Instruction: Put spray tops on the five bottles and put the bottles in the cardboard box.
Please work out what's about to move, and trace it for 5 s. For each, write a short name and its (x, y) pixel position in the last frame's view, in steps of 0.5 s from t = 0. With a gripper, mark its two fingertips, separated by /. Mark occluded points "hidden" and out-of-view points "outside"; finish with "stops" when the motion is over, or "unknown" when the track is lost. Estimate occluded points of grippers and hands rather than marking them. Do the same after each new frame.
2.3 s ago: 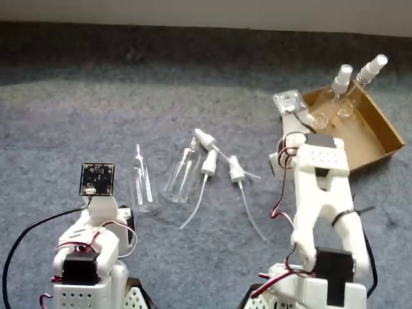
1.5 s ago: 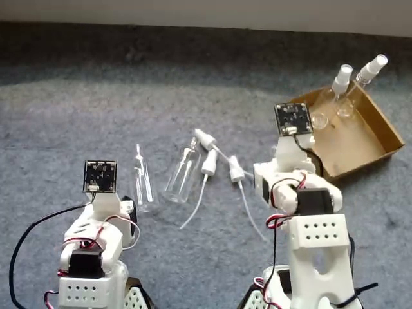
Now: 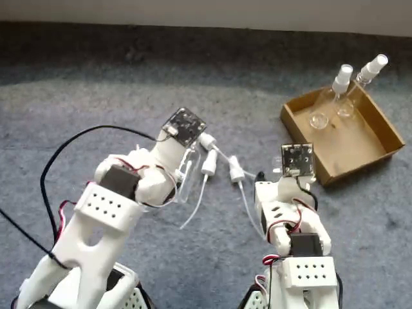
clear plastic bottle: (281, 175) (282, 174) (284, 174) (284, 174) (284, 174) (280, 174) (272, 175) (252, 173) (244, 165) (240, 157) (230, 147)
white spray top with tube: (204, 180) (204, 180) (204, 180) (201, 179) (198, 176) hidden hidden (193, 80) (176, 91) (155, 105) (146, 108)
white spray top with tube: (218, 150) (218, 150) (218, 150) (218, 150) (218, 150) (218, 150) (218, 151) (217, 151) (215, 152) (212, 154) (210, 154)
left gripper: (166, 161)/(179, 169) (182, 161)/(198, 170) (198, 161)/(217, 172) (200, 159)/(215, 169) (201, 157)/(213, 166) (216, 131)/(228, 140) (217, 82)/(230, 89) (201, 58)/(218, 63) (177, 63)/(196, 70) (150, 76)/(173, 84) (138, 80)/(162, 88)
right gripper: (261, 171)/(295, 168) (263, 170)/(296, 167) (265, 169)/(298, 166) (265, 169)/(298, 166) (265, 169)/(298, 166) (260, 169)/(294, 166) (250, 171)/(284, 165) (233, 172)/(265, 164) (226, 164)/(257, 154) (221, 153)/(251, 143) (209, 142)/(240, 130)

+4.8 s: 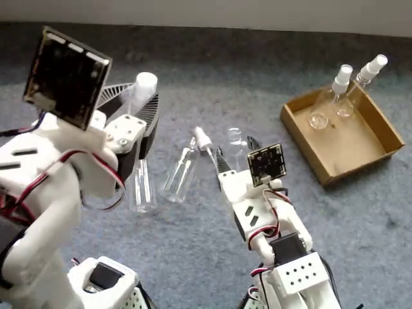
clear plastic bottle: (238, 151) (218, 140) (222, 140) (223, 158) (223, 158) (223, 158) (223, 158) (224, 158) stops
white spray top with tube: (142, 113) (153, 101) (148, 75) (171, 67) (217, 82) (213, 88) (212, 97) (218, 119) (222, 138) (225, 141) (224, 143)
left gripper: (135, 84)/(158, 93) (144, 75)/(168, 80) (125, 61)/(154, 62) (145, 57)/(176, 58) (196, 71)/(223, 77) (192, 73)/(219, 80) (193, 81)/(219, 88) (204, 104)/(226, 110) (213, 123)/(231, 131) (218, 125)/(235, 135) (217, 127)/(234, 138)
right gripper: (218, 147)/(248, 136) (196, 135)/(227, 120) (198, 133)/(229, 117) (202, 148)/(232, 131) (202, 148)/(232, 131) (202, 148)/(232, 131) (202, 148)/(232, 131) (202, 148)/(233, 132) stops

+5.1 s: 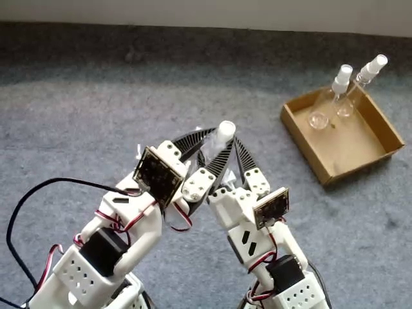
clear plastic bottle: (224, 162) (224, 161) (225, 159) (225, 158) (245, 151) (304, 142) (348, 138) (377, 133) (385, 125) (389, 118) (388, 109)
white spray top with tube: (224, 143) (225, 141) (226, 140) (227, 138) (250, 131) (315, 122) (362, 119) (393, 115) (399, 108) (403, 102) (402, 93)
left gripper: (216, 128)/(234, 138) (206, 130)/(229, 143) (195, 132)/(225, 148) (185, 133)/(221, 153) (140, 150)/(150, 154) (147, 173)/(160, 174) (150, 179)/(161, 181) (152, 183)/(163, 185) (154, 181)/(164, 183) stops
right gripper: (200, 149)/(233, 135) (201, 148)/(234, 134) (202, 148)/(236, 133) (203, 147)/(237, 133) (227, 137)/(263, 129) (287, 125)/(328, 126) (335, 118)/(374, 127) (369, 110)/(403, 125) (381, 100)/(409, 118) (388, 93)/(411, 112) (387, 84)/(411, 102)

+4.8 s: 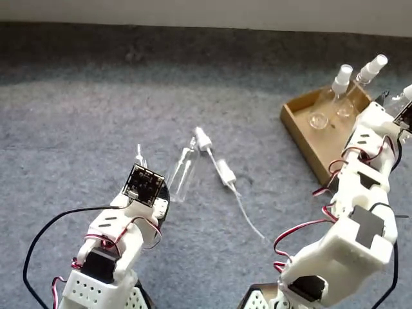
clear plastic bottle: (389, 116) (386, 98) (379, 108) (371, 117) (371, 118) (371, 120) (371, 120) (371, 120) (371, 120) stops
white spray top with tube: (402, 100) (400, 82) (394, 90) (388, 97) (388, 98) stops
left gripper: (154, 180)/(165, 182) (154, 180)/(165, 182) (154, 180)/(165, 182) (154, 180)/(165, 182) (154, 180)/(165, 182) (154, 180)/(165, 182) (154, 180)/(165, 182) (154, 180)/(165, 182) (149, 178)/(159, 180) (140, 174)/(150, 176) (124, 175)/(134, 177)
right gripper: (388, 91)/(411, 109) (386, 73)/(411, 91) (378, 84)/(404, 98) (369, 94)/(396, 105) (370, 94)/(400, 107) (370, 95)/(404, 110) (368, 99)/(410, 117) (368, 101)/(411, 119) (366, 109)/(410, 125) (364, 120)/(408, 135) (314, 139)/(361, 143)

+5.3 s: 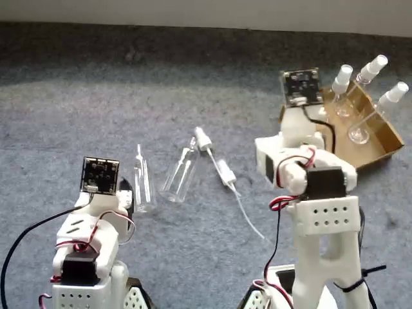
clear plastic bottle: (181, 173) (181, 173) (181, 173) (181, 173) (181, 173) (190, 163) (224, 146) (252, 151) (265, 174) (276, 194) (277, 196)
right gripper: (277, 151)/(325, 148) (211, 150)/(256, 143) (174, 148)/(218, 143) (163, 154)/(205, 152) (165, 164)/(200, 163) (173, 160)/(202, 156) (204, 142)/(235, 135) (233, 146)/(263, 138) (248, 170)/(276, 161) (260, 190)/(287, 179) (261, 191)/(288, 179)

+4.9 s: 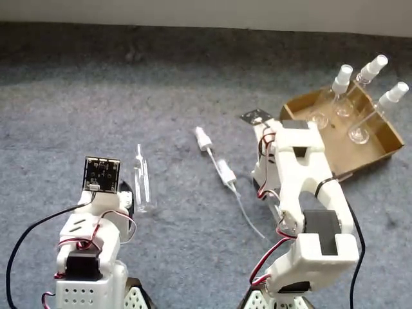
right gripper: (261, 191)/(288, 180) (260, 189)/(291, 176) (258, 189)/(291, 176) (258, 185)/(291, 173) (259, 187)/(291, 174) (257, 191)/(289, 177) (255, 191)/(286, 178) (255, 192)/(285, 178) (256, 195)/(285, 181) (258, 202)/(285, 188) (258, 200)/(285, 187)

